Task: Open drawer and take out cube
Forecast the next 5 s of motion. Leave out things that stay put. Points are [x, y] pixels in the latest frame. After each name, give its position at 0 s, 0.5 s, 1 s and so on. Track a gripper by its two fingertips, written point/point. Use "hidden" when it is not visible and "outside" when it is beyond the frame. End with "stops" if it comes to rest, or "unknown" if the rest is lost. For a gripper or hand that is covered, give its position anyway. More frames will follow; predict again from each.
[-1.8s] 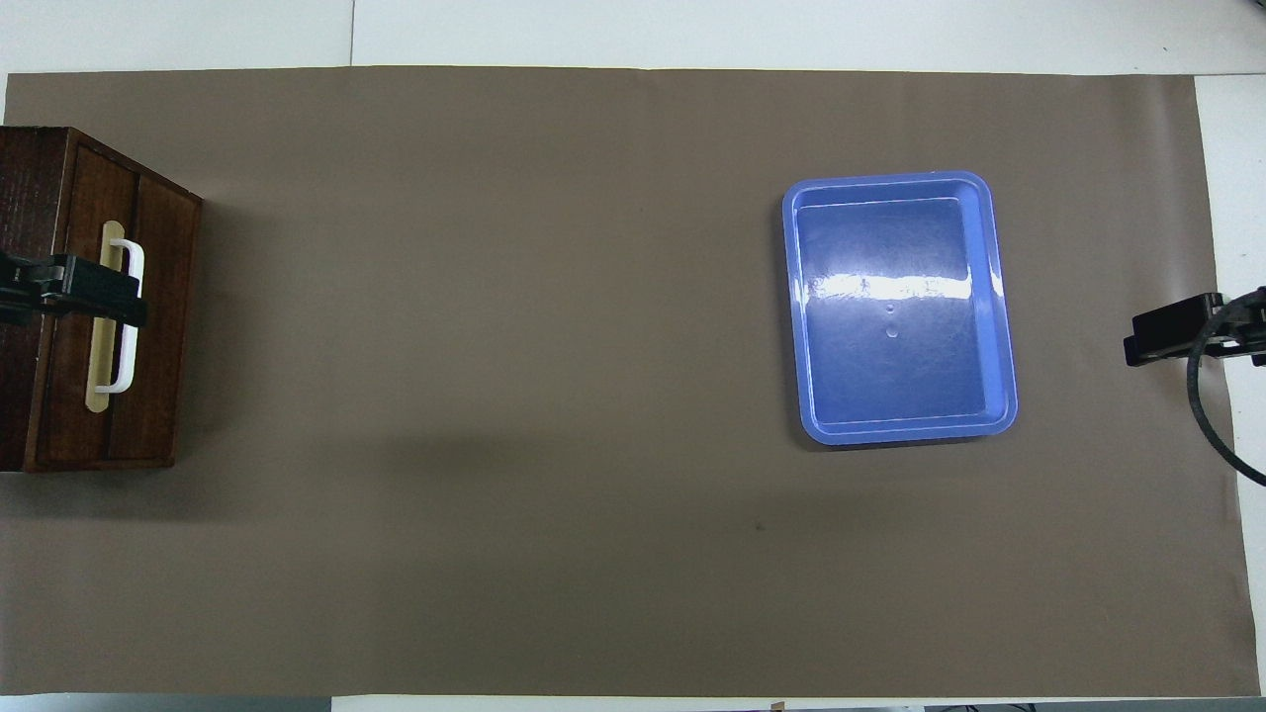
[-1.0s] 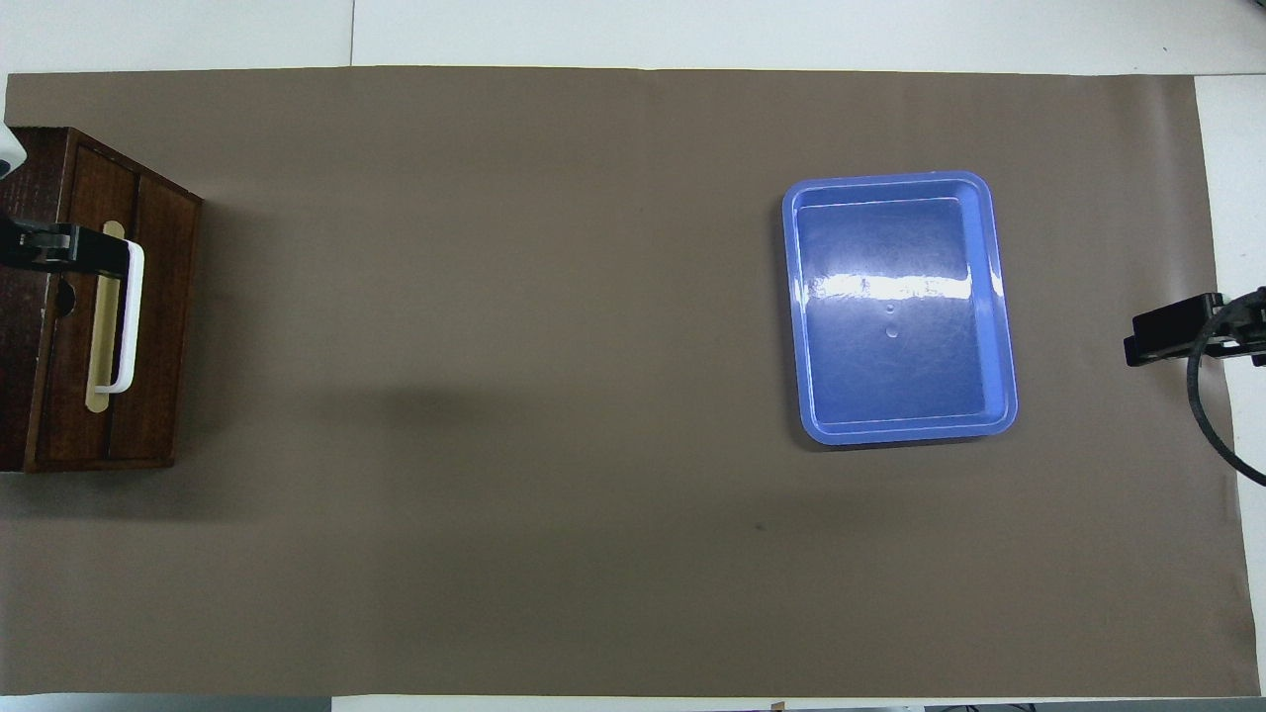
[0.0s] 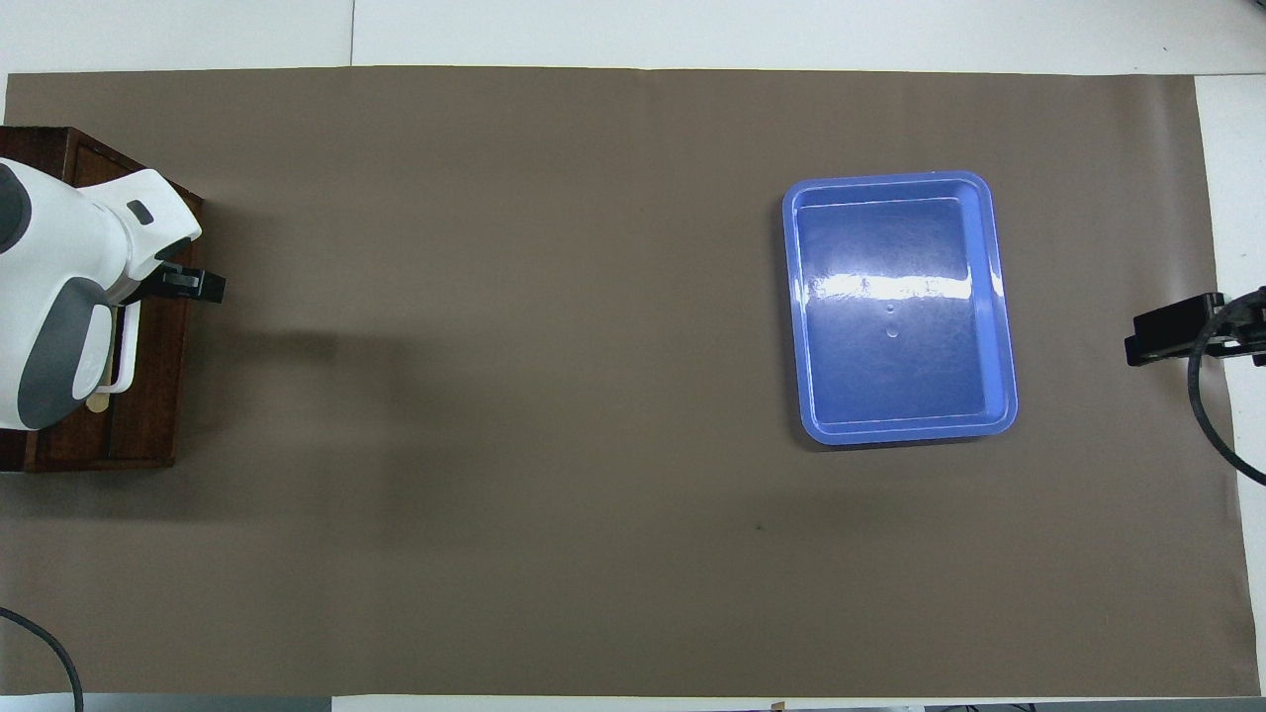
wooden drawer with white handle: [28, 309] [31, 309] [95, 309] [142, 309] stops
yellow cube: hidden hidden hidden hidden hidden [160, 322] [160, 322] [160, 322] [160, 322] [160, 322] [183, 292]
robot's left gripper: [193, 287]/[100, 272] [224, 293]/[135, 285] [320, 285]/[235, 286] [342, 288]/[258, 289] [346, 287]/[262, 292] [266, 225]/[169, 251] [89, 228]/[11, 295] [140, 270]/[91, 344] [139, 274]/[102, 349] [145, 289]/[127, 333] [105, 244]/[80, 292]
robot's right gripper: [1256, 351]/[1137, 351] [1258, 351]/[1139, 351] [1259, 351]/[1140, 350] [1259, 351]/[1140, 350] [1258, 351]/[1139, 351] [1258, 351]/[1139, 351] [1257, 351]/[1138, 351] [1257, 351]/[1138, 351] [1255, 351]/[1136, 351] [1232, 351]/[1117, 352] [1189, 332]/[1085, 360]

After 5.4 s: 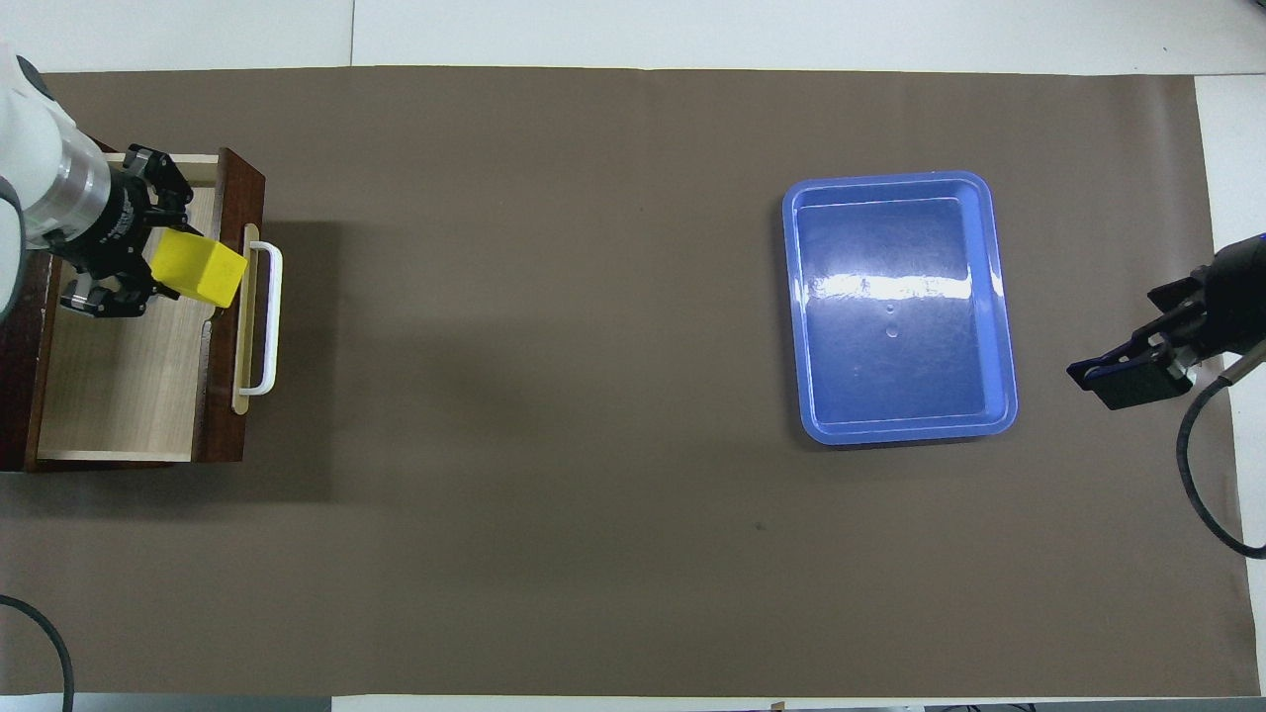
yellow cube: [200, 269] [362, 276] [422, 294] [461, 309] [488, 317] [500, 321] [502, 322] [502, 322] [507, 325] [512, 328] [517, 335]
robot's left gripper: [180, 237]/[159, 288] [329, 249]/[329, 303] [408, 273]/[414, 326] [423, 285]/[430, 337] [462, 295]/[469, 346] [470, 299]/[477, 350] [470, 299]/[476, 350] [469, 299]/[476, 350] [470, 300]/[477, 351] [478, 303]/[484, 355] [484, 310]/[490, 362]
robot's right gripper: [1159, 303]/[1081, 372] [1025, 310]/[987, 409] [887, 331]/[883, 439] [781, 318]/[786, 418] [647, 328]/[660, 425] [566, 336]/[580, 430] [548, 323]/[560, 418] [537, 319]/[548, 416] [534, 304]/[541, 401] [531, 282]/[537, 378] [533, 284]/[545, 377]

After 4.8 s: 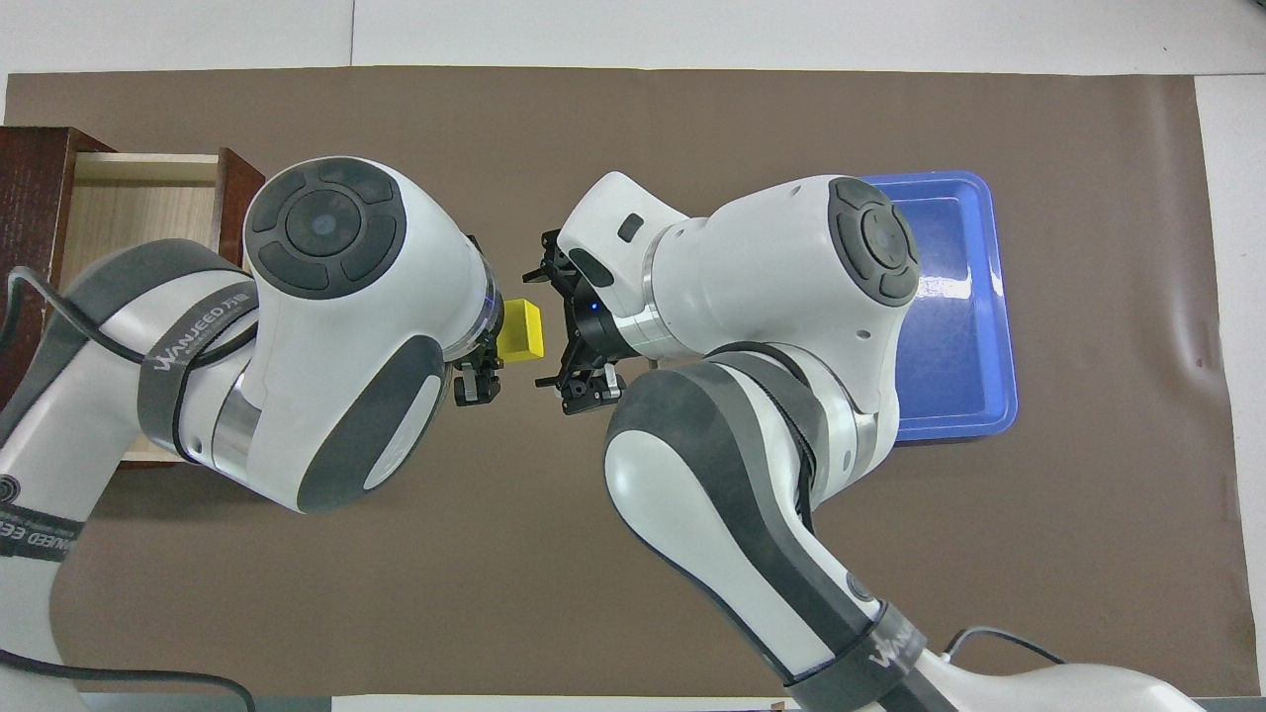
yellow cube: [516, 330] [518, 343] [518, 346] [519, 348] [520, 351] [519, 358] [518, 360] [514, 365] [508, 373] [545, 363] [665, 320]
robot's left gripper: [484, 307]/[489, 358] [485, 321]/[490, 372] [486, 320]/[491, 372] [486, 320]/[491, 372] [485, 327]/[490, 378] [484, 339]/[488, 390] [483, 339]/[487, 391] [482, 338]/[485, 391] [404, 281]/[414, 374] [293, 260]/[301, 348] [276, 270]/[278, 353]
robot's right gripper: [532, 280]/[544, 375] [528, 289]/[539, 383] [529, 304]/[537, 396] [518, 313]/[527, 405] [512, 321]/[520, 413] [504, 331]/[509, 396] [503, 334]/[507, 389] [502, 333]/[506, 389] [496, 348]/[502, 404] [533, 335]/[539, 391] [658, 289]/[663, 343]

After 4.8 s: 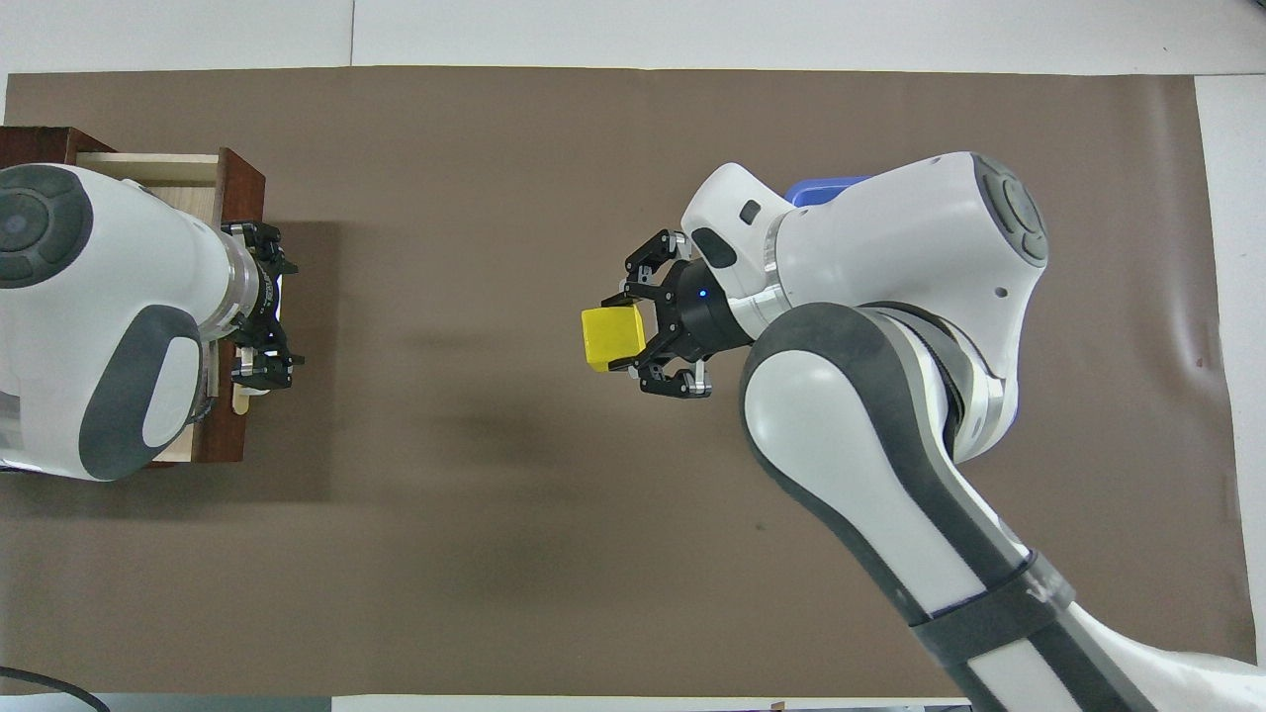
wooden drawer with white handle: [150, 309] [145, 309] [111, 310] [28, 309] stops
yellow cube: [613, 336] [773, 287] [858, 292] [899, 333] [874, 343] [868, 347] stops
robot's left gripper: [281, 271]/[289, 354] [223, 265]/[218, 348] [165, 265]/[157, 348] [75, 274]/[63, 357] [66, 282]/[12, 365] [138, 366]/[31, 418] [160, 373]/[52, 404] [183, 347]/[74, 370] [177, 334]/[69, 349] stops
robot's right gripper: [609, 306]/[615, 361] [775, 256]/[775, 307] [875, 278]/[873, 324] [895, 310]/[893, 354] [869, 319]/[868, 361] [862, 326]/[863, 369] [862, 324]/[864, 372] [863, 306]/[864, 377] [887, 263]/[874, 338] [953, 228]/[923, 303] [1065, 259]/[1007, 325]

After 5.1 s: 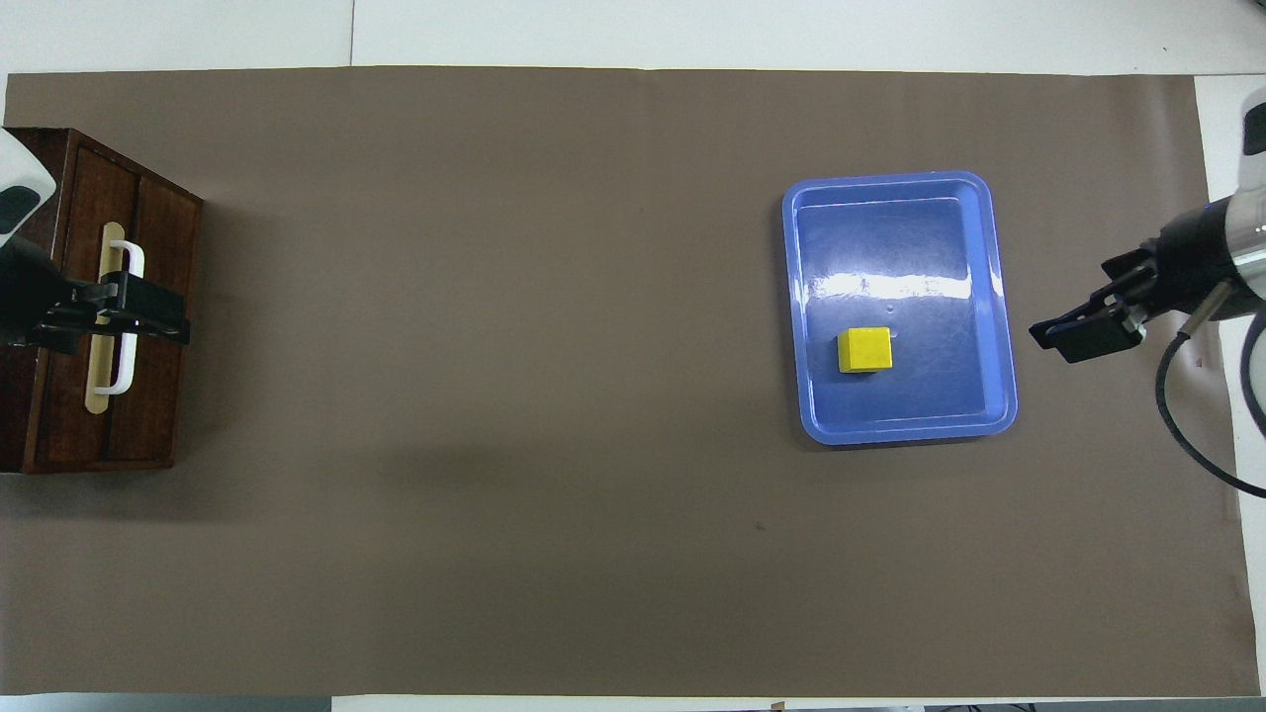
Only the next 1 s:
robot's right gripper: [1105, 272]/[1037, 332] outside/[1161, 375] outside/[1176, 383]

